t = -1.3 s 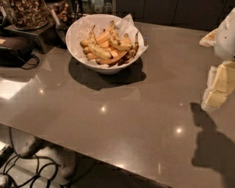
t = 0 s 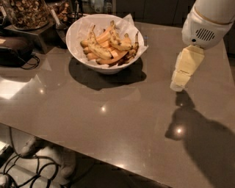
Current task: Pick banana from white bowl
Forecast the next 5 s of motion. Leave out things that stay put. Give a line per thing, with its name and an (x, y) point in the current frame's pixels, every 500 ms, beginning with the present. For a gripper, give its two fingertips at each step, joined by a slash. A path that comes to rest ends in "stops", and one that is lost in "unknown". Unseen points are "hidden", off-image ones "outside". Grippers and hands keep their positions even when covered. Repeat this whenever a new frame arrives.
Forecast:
robot gripper: (176, 89)/(181, 56) (161, 77)/(170, 44) (140, 61)/(151, 32) (131, 53)/(143, 26) (121, 44)/(136, 21) (113, 38)/(130, 17) (107, 37)/(128, 15) (107, 39)/(125, 21) (106, 43)/(123, 27) (109, 46)/(122, 33) (112, 48)/(122, 38)

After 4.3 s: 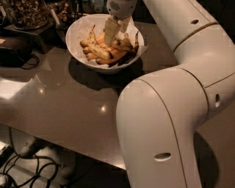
brown-spotted banana: (118, 40) (118, 41) (119, 40) (120, 40) (118, 41) (116, 35) (114, 32) (110, 31) (103, 28) (102, 32) (100, 41)
robot gripper: (108, 46)/(123, 32) (111, 47)/(122, 36) (115, 48)/(123, 38) (116, 48)/(123, 39) (113, 48)/(121, 39) (112, 43)/(119, 34) (111, 41)/(118, 32) (108, 40)/(115, 30) (103, 39)/(109, 28) (102, 43)/(109, 32) (101, 52)/(107, 40)

